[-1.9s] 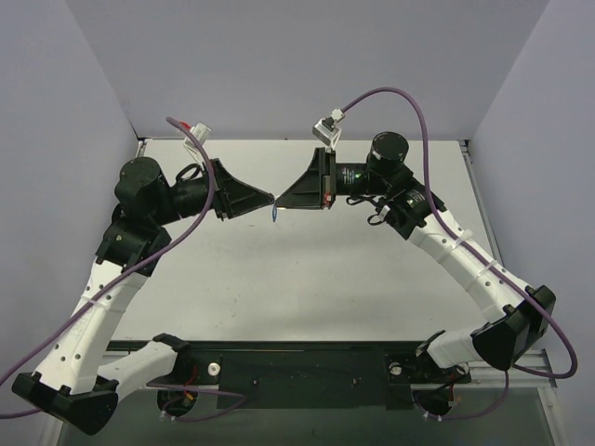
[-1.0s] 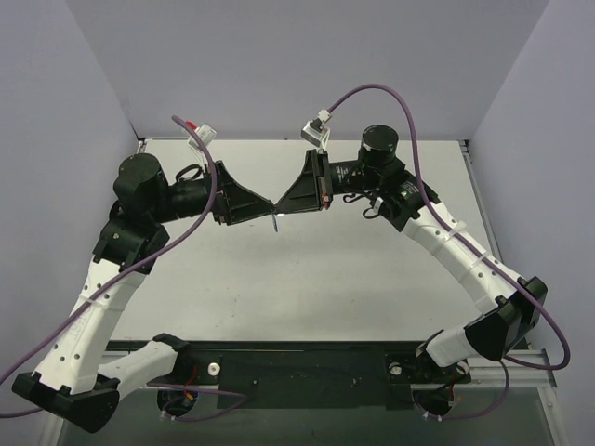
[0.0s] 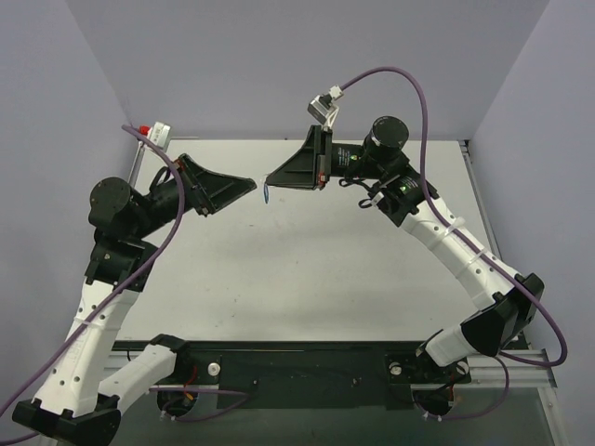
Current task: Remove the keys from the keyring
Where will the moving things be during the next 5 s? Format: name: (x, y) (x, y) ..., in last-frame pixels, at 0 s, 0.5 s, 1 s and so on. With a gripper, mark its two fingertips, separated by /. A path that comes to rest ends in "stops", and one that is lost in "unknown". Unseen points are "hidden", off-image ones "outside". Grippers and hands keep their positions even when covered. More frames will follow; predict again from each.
blue key tag: (266, 193) (265, 188) (264, 184) (261, 184) (258, 184) (265, 198) (270, 217) (276, 236) (282, 248) (283, 245) (266, 215)
silver key: hidden hidden hidden hidden hidden (276, 191) (277, 203) (278, 224) (281, 237) (283, 234) hidden
small metal keyring: (265, 179) (265, 173) (264, 169) (261, 168) (261, 167) (264, 181) (266, 199) (268, 221) (271, 236) (273, 233) (268, 207)
robot's left gripper: (252, 181)/(254, 181) (251, 169)/(252, 169) (251, 167)/(252, 166) (255, 164)/(256, 163) (259, 163)/(259, 163) (262, 176)/(262, 176) (266, 196)/(266, 196) (267, 220)/(267, 220) (270, 234)/(270, 234) (270, 233)/(273, 233) (255, 199)/(262, 197)
robot's right gripper: (267, 179)/(267, 180) (266, 173)/(266, 174) (265, 170)/(265, 171) (262, 168)/(262, 168) (262, 167)/(262, 168) (264, 179)/(265, 180) (266, 200)/(266, 200) (268, 223)/(268, 223) (271, 237)/(271, 237) (273, 236)/(273, 237) (272, 210)/(272, 211)

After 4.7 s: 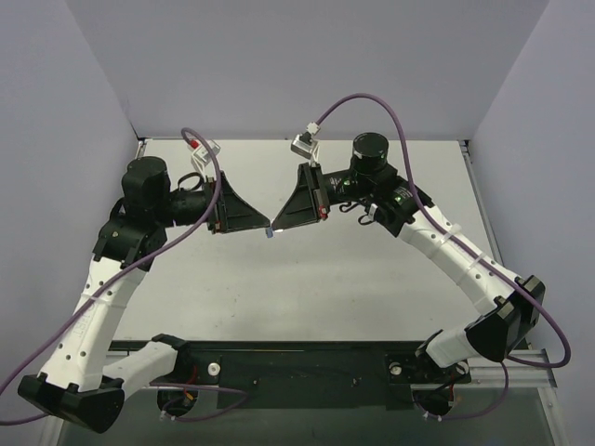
blue key tag: (270, 231) (264, 202) (251, 178) (242, 172) (243, 172) (244, 172) (244, 171) (244, 169) (244, 169) (247, 184) (252, 206)
small metal keyring: (271, 224) (266, 193) (253, 167) (241, 157) (241, 156) (242, 156) (242, 155) (242, 153) (243, 154) (245, 170) (249, 192)
robot's left gripper: (262, 223)/(269, 220) (248, 188)/(252, 186) (235, 172)/(239, 172) (228, 160)/(232, 161) (228, 153)/(232, 153) (232, 150)/(235, 149) (230, 147)/(233, 147) (235, 147)/(236, 147) (237, 148)/(237, 148) (242, 162)/(242, 162) (248, 187)/(248, 187)
robot's right gripper: (273, 225)/(273, 225) (270, 198)/(270, 198) (255, 166)/(255, 168) (241, 158)/(240, 160) (244, 160)/(243, 162) (245, 158)/(244, 159) (244, 158)/(243, 159) (244, 155)/(243, 157) (243, 156)/(242, 157) (245, 169)/(244, 171) (250, 194)/(249, 195)

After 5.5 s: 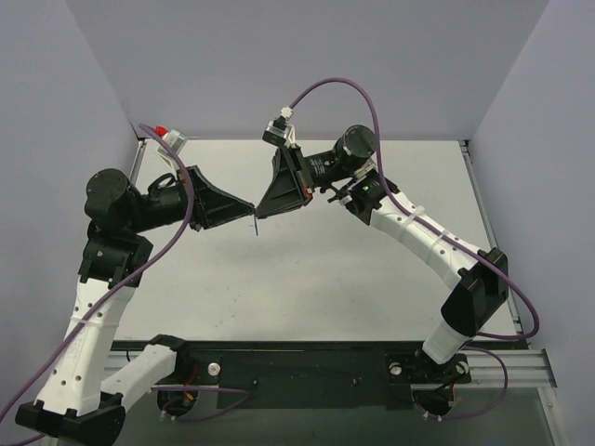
blue key tag: (256, 225) (263, 239) (269, 244) (268, 234) (263, 216) (258, 197) (254, 186) (249, 187) (245, 188) (243, 184) (241, 182)
small metal keyring: (255, 211) (263, 226) (269, 231) (268, 221) (263, 205) (258, 185) (253, 174) (248, 175) (243, 175) stops
robot's left gripper: (255, 207)/(255, 207) (261, 221)/(261, 221) (271, 233)/(271, 233) (267, 210)/(267, 209) (250, 188)/(252, 186) (242, 185)/(243, 182) (236, 172)/(237, 170) stops
robot's right gripper: (255, 214)/(254, 215) (260, 227)/(260, 229) (270, 239)/(269, 240) (267, 216)/(266, 217) (266, 211)/(266, 212) (260, 181)/(259, 182) (254, 172)/(253, 173) (250, 172)/(250, 173) (246, 176)/(246, 177) (241, 173)/(241, 174) (240, 173)/(240, 174)

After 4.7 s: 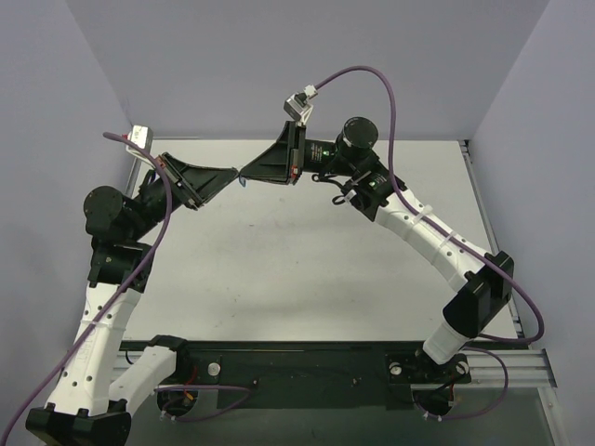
blue key tag: (243, 181) (240, 183) (249, 206) (265, 236) (281, 262) (278, 260) (262, 234) (263, 223) (260, 205) (249, 199) (246, 199)
silver key: hidden hidden (258, 200) hidden hidden hidden hidden (276, 209) hidden (258, 193) (259, 192)
small metal keyring: (239, 173) (240, 175) (247, 196) (260, 223) (273, 249) (271, 247) (263, 222) (264, 209) (259, 191) (246, 189) (245, 187)
robot's left gripper: (237, 170)/(237, 170) (239, 172)/(239, 172) (248, 194)/(248, 194) (260, 222)/(260, 222) (273, 248)/(273, 248) (271, 247)/(271, 247) (262, 223)/(263, 218) (247, 200)/(251, 193) (238, 183)/(238, 178) (236, 177)/(236, 173) (240, 180)/(240, 177)
robot's right gripper: (240, 172)/(240, 173) (240, 176)/(240, 177) (247, 197)/(247, 198) (260, 223)/(259, 224) (273, 247)/(272, 249) (272, 246)/(271, 247) (264, 217)/(264, 218) (268, 212)/(269, 213) (260, 190)/(260, 191) (248, 187)/(248, 188) (244, 183)/(244, 184)

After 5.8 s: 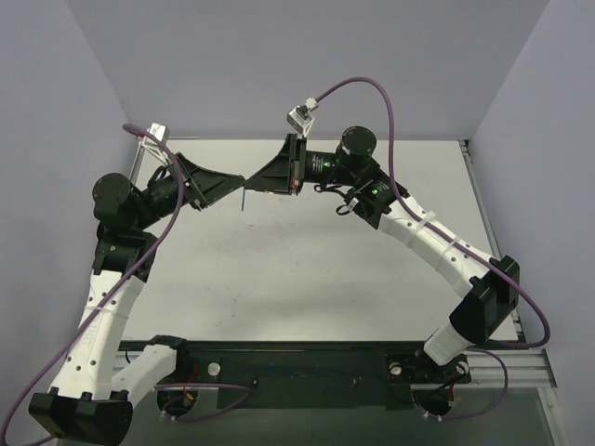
blue key tag: (244, 200) (258, 222) (264, 241) (268, 258) (273, 269) (273, 261) (275, 245) (273, 224) (267, 200) (267, 192) (265, 192)
silver key: (259, 190) (272, 212) (279, 232) (283, 249) (288, 259) (290, 253) (291, 240) (288, 222) (282, 198) (281, 192) (279, 192)
small metal keyring: (244, 184) (258, 206) (264, 227) (268, 245) (274, 255) (276, 249) (276, 236) (274, 215) (267, 189) (266, 181) (264, 181)
robot's left gripper: (245, 179)/(245, 179) (260, 203)/(260, 203) (265, 226)/(265, 226) (270, 243)/(270, 243) (276, 255)/(276, 255) (269, 244)/(276, 248) (254, 216)/(272, 221) (247, 190)/(256, 189) (247, 179)/(251, 178) (246, 174)/(248, 172) (245, 170)/(247, 169)
robot's right gripper: (243, 185)/(244, 186) (256, 210)/(256, 210) (262, 231)/(263, 232) (267, 248)/(268, 249) (273, 259)/(273, 260) (273, 252)/(274, 253) (277, 237)/(278, 237) (275, 221)/(277, 221) (269, 187)/(269, 187) (268, 180)/(268, 180) (266, 181)/(266, 182)

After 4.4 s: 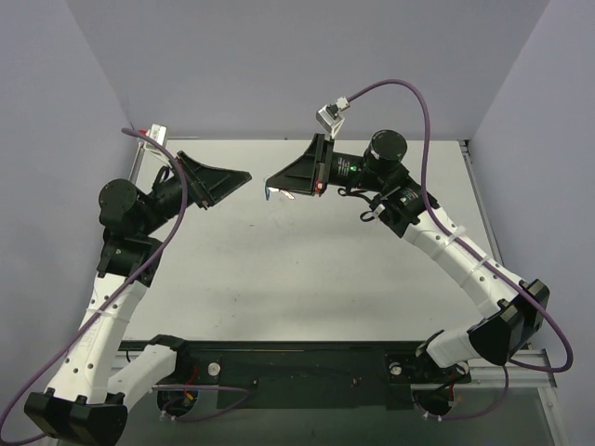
blue key tag: (267, 191) (266, 192) (260, 194) (256, 195) (255, 196) (253, 196) (248, 197) (254, 193) stops
silver key: (281, 191) (280, 192) (274, 193) (271, 194) (269, 193) (269, 194) (267, 197) (260, 192) (259, 192) (262, 195) (263, 200)
robot's right gripper: (268, 181)/(268, 181) (267, 182)/(267, 183) (260, 183)/(261, 184) (256, 185)/(256, 185) (254, 184)/(255, 184) (255, 185)/(255, 186) (253, 186)/(254, 189) (257, 181)/(258, 184) (258, 184)/(258, 188) (259, 191)/(259, 192) (261, 195)/(261, 196)

